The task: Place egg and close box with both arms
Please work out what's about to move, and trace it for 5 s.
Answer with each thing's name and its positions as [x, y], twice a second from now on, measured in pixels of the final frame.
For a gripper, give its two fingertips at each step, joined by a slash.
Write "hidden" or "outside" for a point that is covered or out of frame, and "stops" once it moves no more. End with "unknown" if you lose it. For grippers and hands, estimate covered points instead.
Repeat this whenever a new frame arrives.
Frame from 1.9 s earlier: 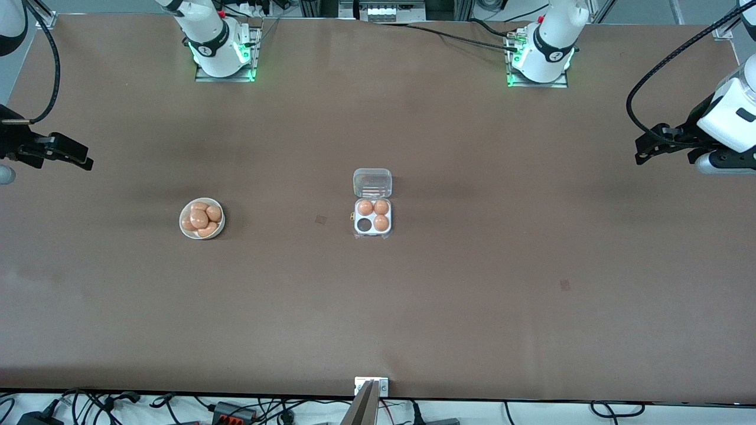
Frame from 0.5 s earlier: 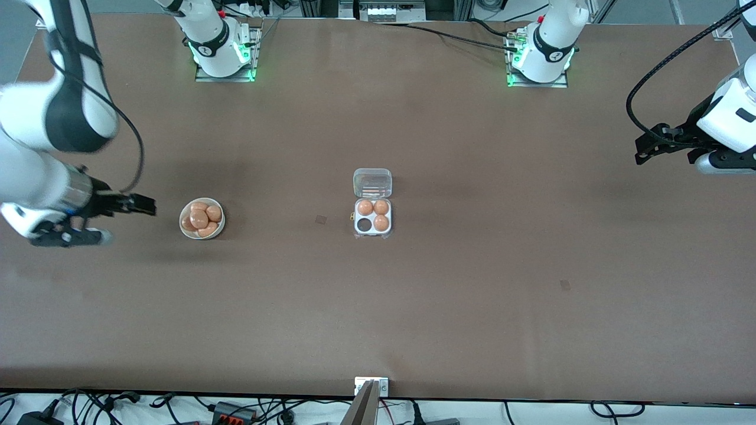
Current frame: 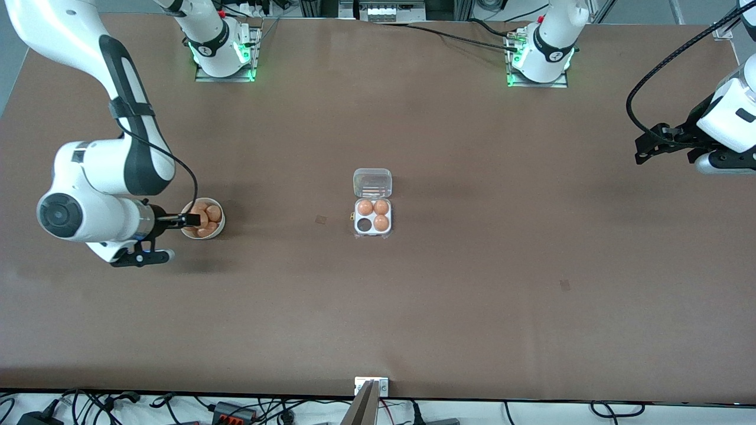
brown egg: [198, 218] [198, 218] [198, 218] [198, 218] [198, 218] [202, 227] [239, 235] [296, 237] hidden [360, 231] hidden
robot's right gripper: [161, 225]/[195, 222] [175, 219]/[207, 215] [180, 218]/[211, 214] [187, 217]/[213, 214] [191, 217]/[210, 214] [189, 219]/[204, 217] [234, 230]/[249, 225] [287, 236]/[301, 229] [332, 232]/[345, 224] [349, 229]/[363, 221] [352, 228]/[366, 220]

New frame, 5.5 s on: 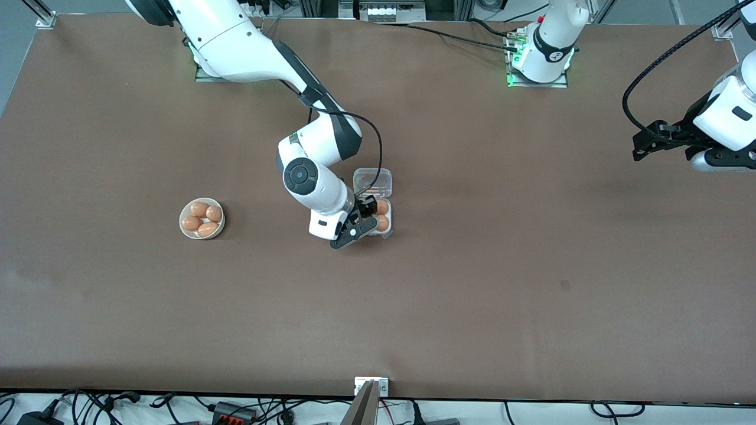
robot's left gripper: [636, 156]/[685, 156] [636, 156]/[685, 156] [637, 156]/[685, 156] [637, 156]/[685, 156] [637, 156]/[686, 156] [635, 155]/[683, 155] [634, 156]/[681, 155] [622, 155]/[664, 155] [587, 142]/[593, 143] [468, 131]/[469, 131] [408, 121]/[409, 121]
robot's right gripper: [356, 226]/[369, 218] [352, 226]/[374, 215] [326, 231]/[358, 219] [238, 225]/[275, 220] [175, 224]/[216, 225] [137, 224]/[177, 228] [65, 207]/[104, 215] [38, 200]/[80, 206] [39, 200]/[82, 205] [47, 181]/[90, 184] [53, 166]/[95, 170]

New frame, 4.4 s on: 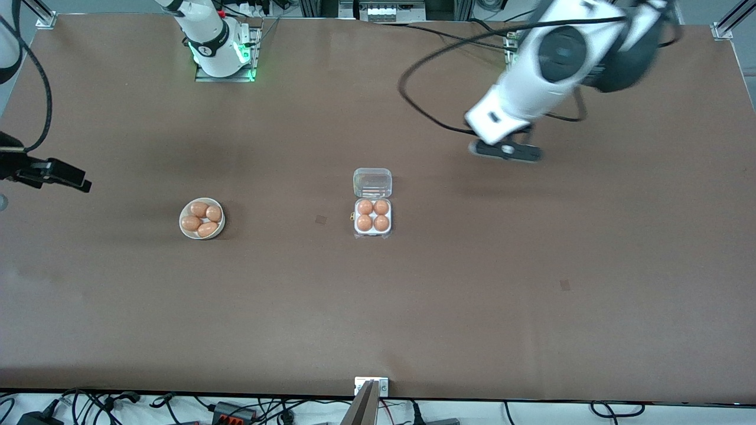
clear plastic egg box lid: [372, 182] [372, 182] [372, 182] [372, 182] [372, 206] [372, 214] stops
robot's left gripper: [483, 133]/[484, 134] [413, 121]/[413, 121] [391, 132]/[391, 132] [382, 163]/[382, 163] [374, 195]/[374, 195] [372, 207]/[372, 207] [402, 188]/[403, 188] [438, 170]/[439, 170] [474, 169]/[488, 175] [532, 169]/[576, 180] [608, 153]/[655, 160]
robot's right gripper: [44, 184]/[87, 188] [53, 166]/[95, 170] [51, 168]/[94, 171] [48, 171]/[91, 174] [43, 171]/[87, 175] [41, 171]/[85, 175] [41, 170]/[85, 173] [43, 164]/[87, 168] [43, 158]/[87, 161] [50, 159]/[96, 161] [50, 159]/[95, 161]

